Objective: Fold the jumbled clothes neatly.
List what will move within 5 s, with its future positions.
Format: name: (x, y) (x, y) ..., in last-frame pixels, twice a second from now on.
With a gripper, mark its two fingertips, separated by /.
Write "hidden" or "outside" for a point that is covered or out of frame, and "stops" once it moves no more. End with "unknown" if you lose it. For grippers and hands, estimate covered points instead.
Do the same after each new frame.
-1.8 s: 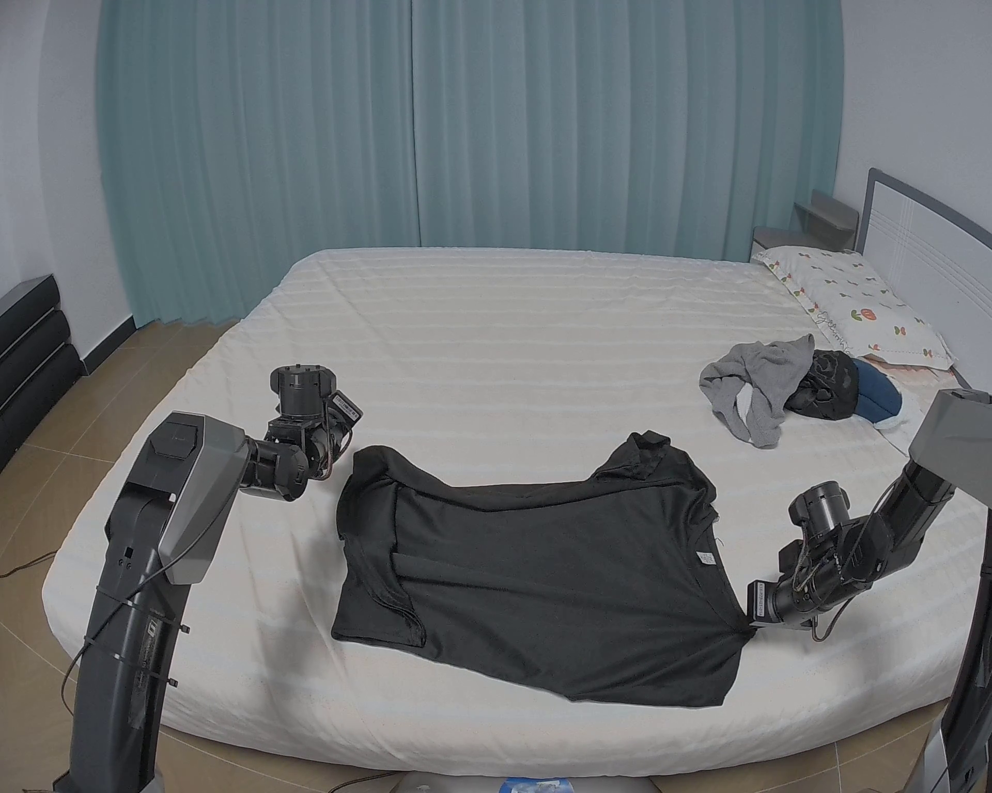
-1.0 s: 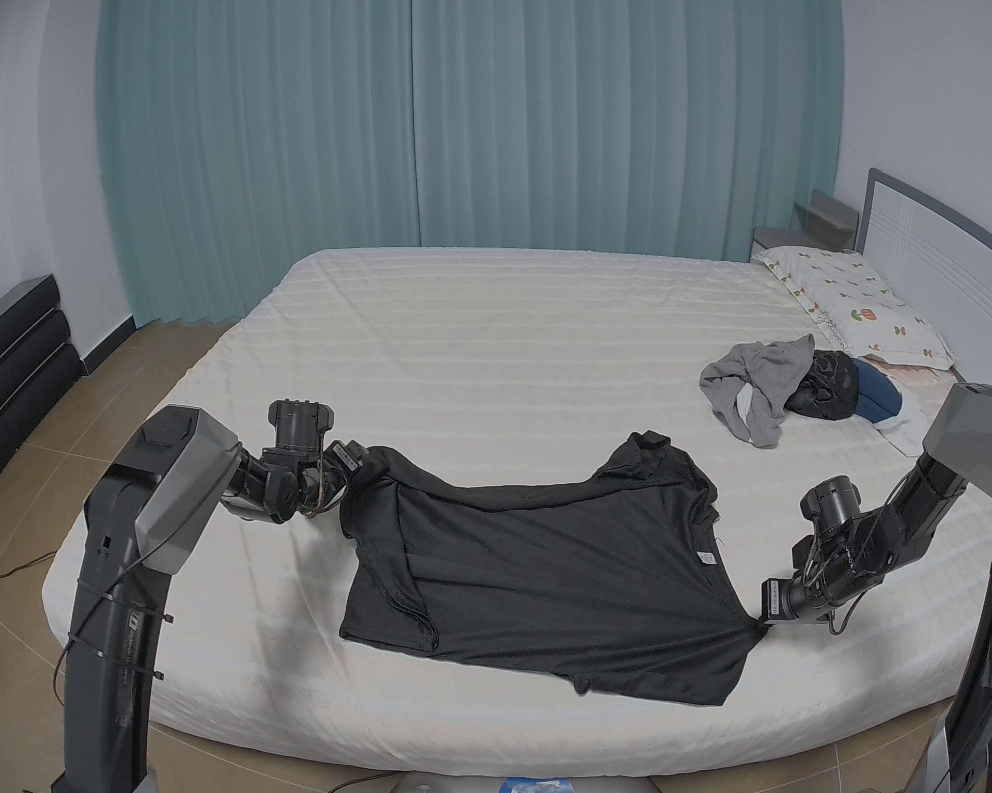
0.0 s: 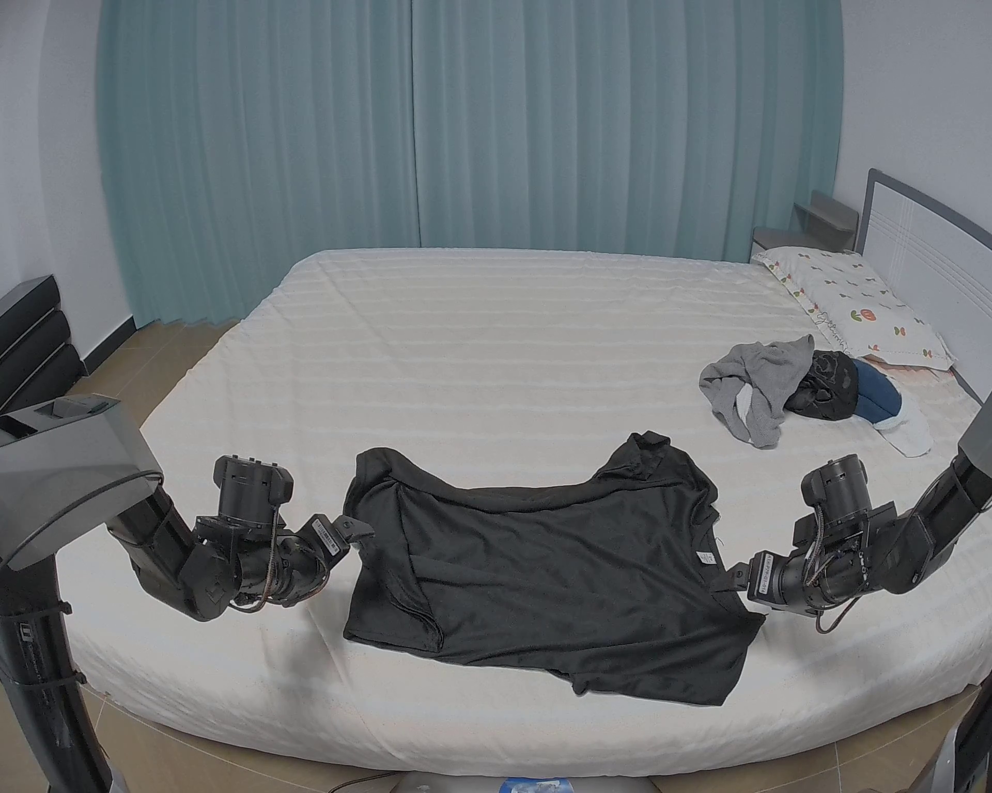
robot's left gripper: (320, 579)/(368, 533) (357, 572)/(413, 529) (363, 587)/(419, 547) (380, 578)/(383, 576) (339, 571)/(342, 568) (337, 575)/(349, 565) (297, 584)/(348, 540) (301, 588)/(354, 545) (341, 598)/(398, 560) (359, 593)/(363, 591) (311, 591)/(314, 588)
robot's right gripper: (717, 580)/(776, 598) (696, 586)/(755, 611) (689, 602)/(749, 627) (683, 605)/(740, 633) (688, 621)/(747, 645) (687, 635)/(747, 656) (716, 654)/(720, 655) (760, 630)/(763, 630) (765, 624)/(769, 625) stops

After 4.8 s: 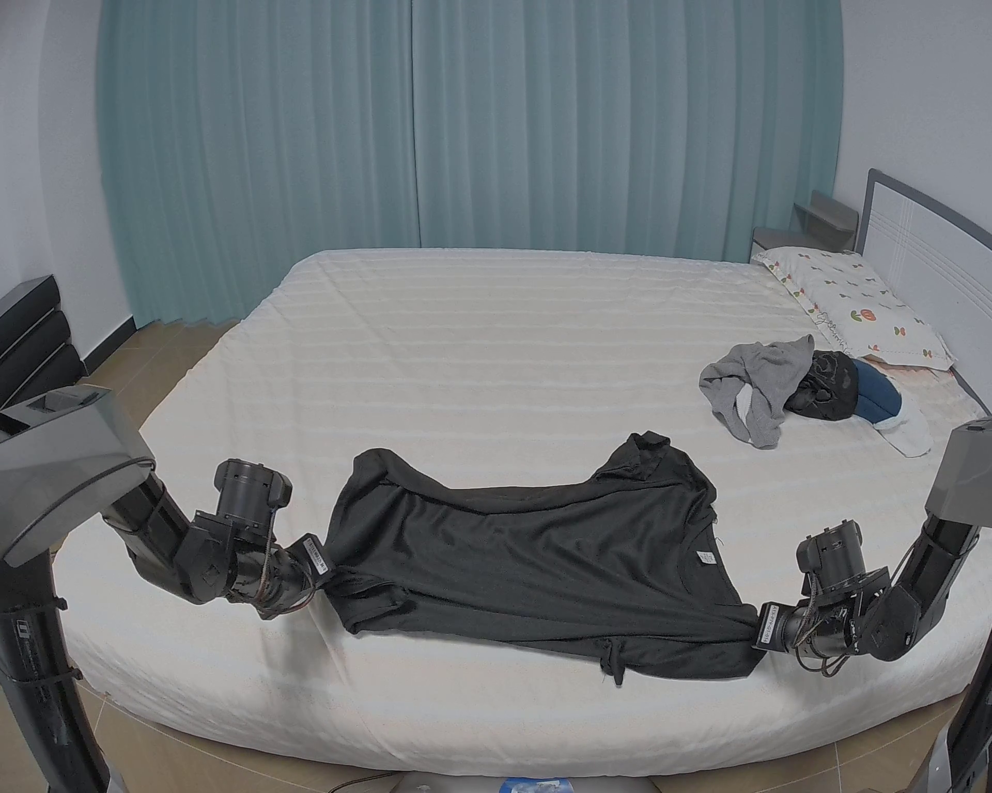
black T-shirt: (547, 564) (544, 566) (542, 568) (541, 568) (541, 568) (539, 568) (535, 570) (531, 573) (530, 578) (534, 596) (541, 622)
robot's left gripper: (323, 583)/(326, 581) (308, 597)/(320, 588) (287, 612)/(341, 573) (324, 630)/(389, 598) (355, 635)/(415, 616) (349, 635)/(353, 634) (298, 624)/(302, 623) (279, 626)/(283, 624) (275, 642)/(278, 639) (268, 677)/(272, 675) (266, 704)/(269, 702)
robot's right gripper: (766, 626)/(769, 627) (772, 618)/(775, 619) (742, 606)/(801, 622) (739, 604)/(798, 620) (739, 608)/(798, 623) (739, 612)/(799, 626) (731, 614)/(791, 629) (725, 620)/(775, 632) (755, 612)/(758, 613) (794, 639)/(798, 640) (810, 664)/(814, 664)

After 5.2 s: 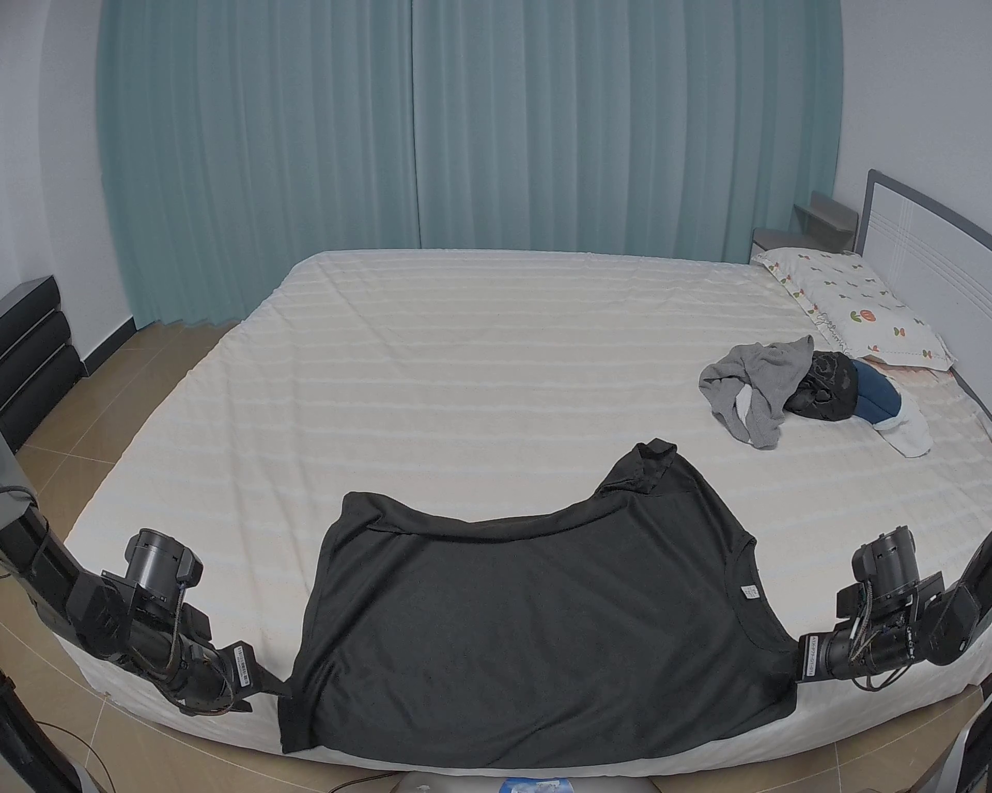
robot's left gripper: (252, 708)/(288, 695) (249, 648)/(305, 609) (267, 590)/(318, 542) (289, 538)/(336, 490) (321, 503)/(364, 460) (337, 519)/(380, 479) (349, 496)/(351, 493) (335, 471)/(337, 468) (331, 468)/(333, 465) (330, 474)/(332, 471) (316, 429)/(318, 425)
robot's right gripper: (780, 659)/(814, 657) (724, 593)/(781, 615) (714, 567)/(765, 599) (711, 570)/(760, 605) (713, 575)/(762, 610) (716, 577)/(765, 612) (724, 535)/(766, 579) (719, 455)/(762, 491) (682, 460)/(726, 481) (704, 472)/(707, 473) (725, 416)/(728, 418)

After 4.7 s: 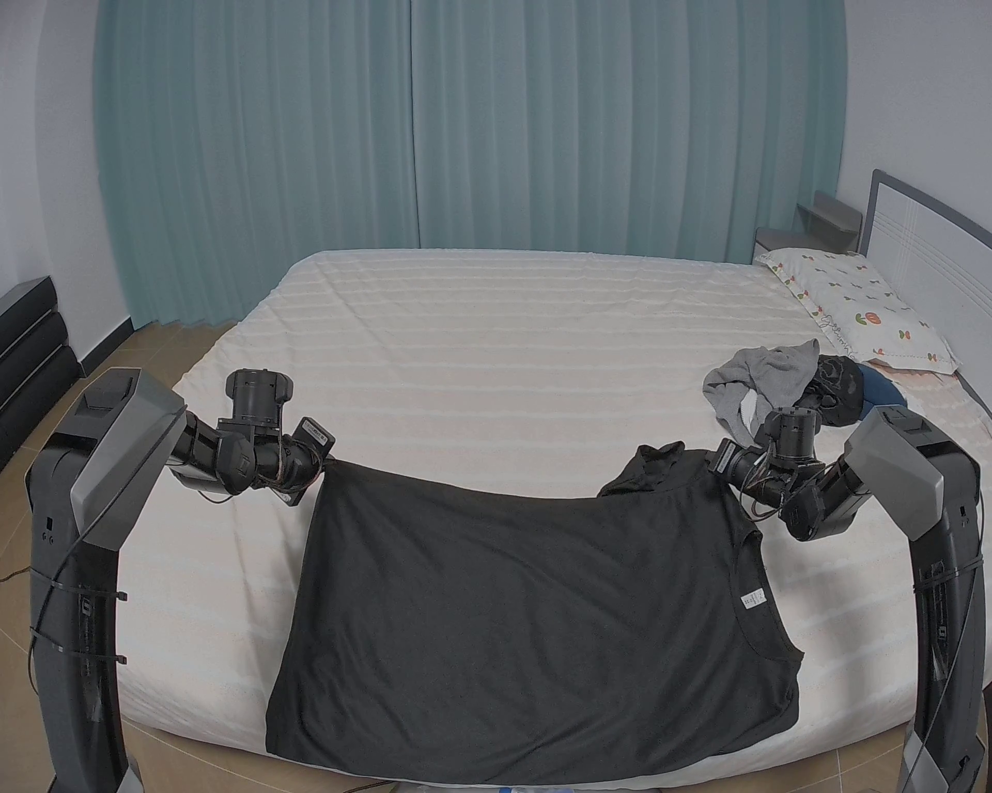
black T-shirt: (533, 623) (532, 613) (531, 604) (530, 595) (530, 595) (529, 584) (529, 556) (529, 530) stops
robot's left gripper: (329, 464)/(330, 461) (312, 411)/(313, 408) (331, 436)/(333, 433) (318, 469)/(347, 421) (288, 490)/(322, 439) (269, 589)/(308, 535) (270, 633)/(312, 581) (274, 626)/(318, 584) (279, 635)/(330, 601) (299, 632)/(302, 630) (287, 641)/(290, 639)
robot's right gripper: (714, 450)/(716, 451) (736, 395)/(738, 397) (726, 421)/(728, 423) (708, 418)/(744, 449) (731, 470)/(771, 504) (739, 545)/(784, 580) (750, 583)/(795, 616) (745, 593)/(790, 625) (741, 589)/(785, 621) (740, 581)/(784, 613) (739, 584)/(784, 612)

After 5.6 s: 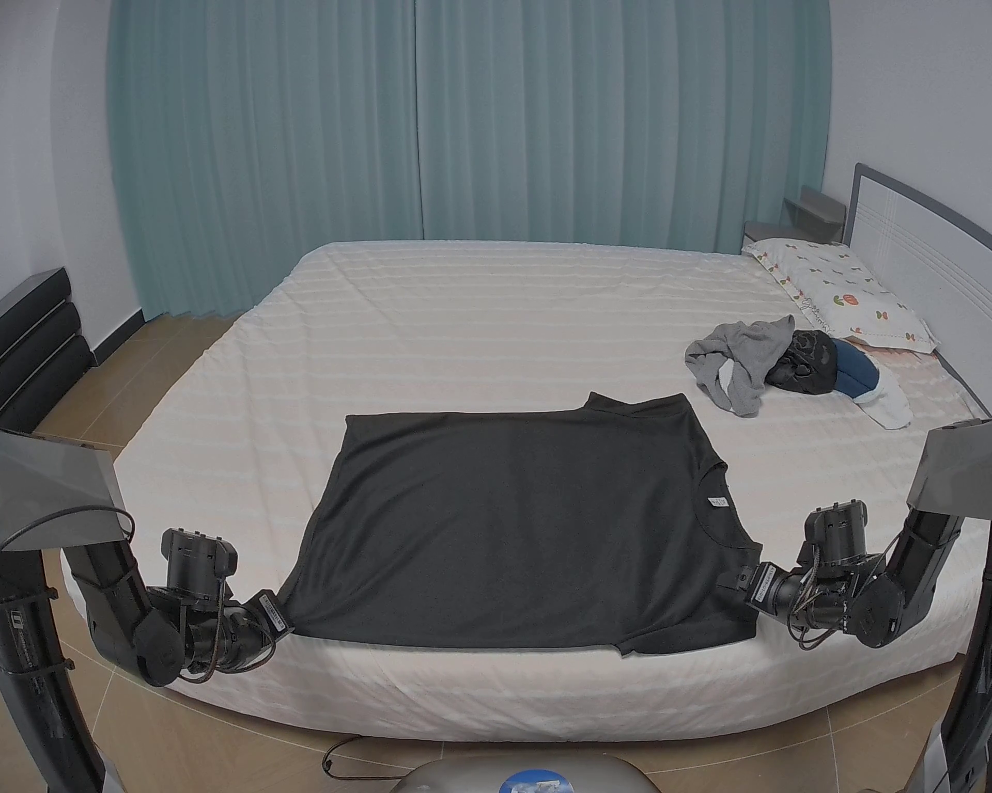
black T-shirt: (525, 528) (525, 527) (529, 512) (532, 497) (526, 492) (524, 489) (524, 489) (524, 489) (527, 493) (531, 526) (544, 544)
robot's left gripper: (284, 628)/(287, 626) (283, 623)/(286, 621) (285, 597)/(288, 594) (291, 573)/(293, 570) (297, 574)/(299, 571) (297, 577)/(300, 574) (297, 580)/(299, 577) (297, 580)/(299, 578) (294, 585)/(297, 583) (284, 617)/(287, 615) (292, 657)/(295, 655)
robot's right gripper: (722, 574)/(771, 602) (740, 587)/(748, 591) (751, 522)/(753, 524) (739, 463)/(741, 465) (718, 442)/(720, 444) (701, 432)/(743, 462) (680, 504)/(725, 533) (657, 527)/(697, 549) (704, 550)/(706, 551) (760, 621)/(763, 622) (771, 686)/(775, 686)

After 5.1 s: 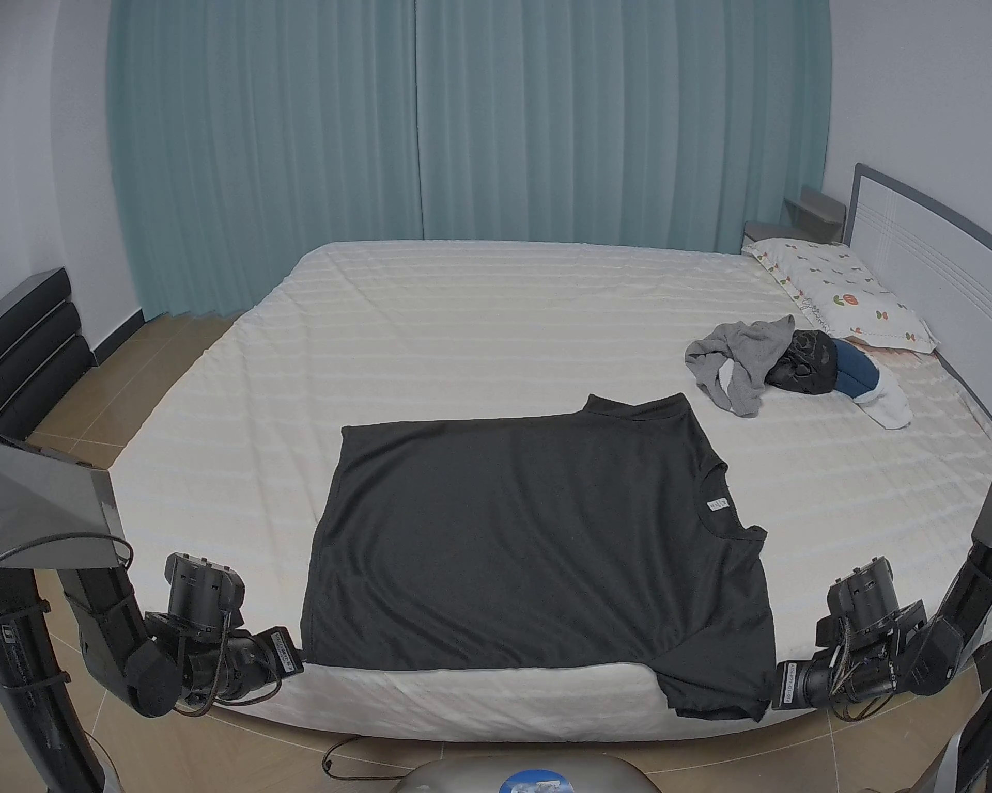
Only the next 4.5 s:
black T-shirt: (547, 547) (546, 547) (546, 547) (547, 547) (548, 547) (551, 550) (552, 551) (551, 551) (559, 562) (567, 573)
robot's left gripper: (289, 661)/(301, 656) (267, 663)/(326, 639) (261, 650)/(316, 621) (261, 650)/(315, 622) (261, 651)/(315, 623) (261, 651)/(315, 622) (260, 643)/(314, 614) (258, 636)/(310, 602) (257, 634)/(307, 599) (255, 630)/(305, 593)
robot's right gripper: (766, 686)/(778, 686) (738, 605)/(794, 619) (731, 577)/(779, 594) (754, 596)/(761, 599) (769, 604)/(771, 605) (779, 618)/(781, 619) (765, 603)/(808, 615) (768, 548)/(813, 570) (766, 532)/(810, 558) (761, 508)/(803, 539)

